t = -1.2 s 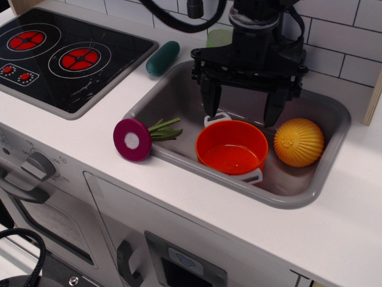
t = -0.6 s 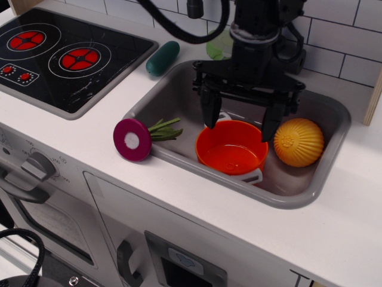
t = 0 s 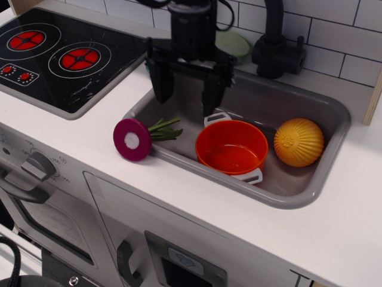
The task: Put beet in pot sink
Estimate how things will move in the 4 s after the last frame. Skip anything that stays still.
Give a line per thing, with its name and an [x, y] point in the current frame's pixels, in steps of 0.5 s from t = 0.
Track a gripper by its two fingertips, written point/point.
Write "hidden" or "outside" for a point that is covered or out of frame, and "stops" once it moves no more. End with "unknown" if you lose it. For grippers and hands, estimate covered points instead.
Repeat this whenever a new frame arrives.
purple toy beet with green leaves: [143, 138] [143, 138] [143, 139] [143, 139] [152, 131] [174, 107] [218, 106] [239, 128] [244, 142]
black robot gripper: [163, 102]/[208, 116] [150, 106]/[188, 119] [151, 117]/[178, 128] [151, 128]/[169, 136] [159, 125]/[171, 131] [179, 99]/[191, 104] [221, 95]/[232, 95] [235, 108]/[252, 106] [233, 114]/[257, 112]

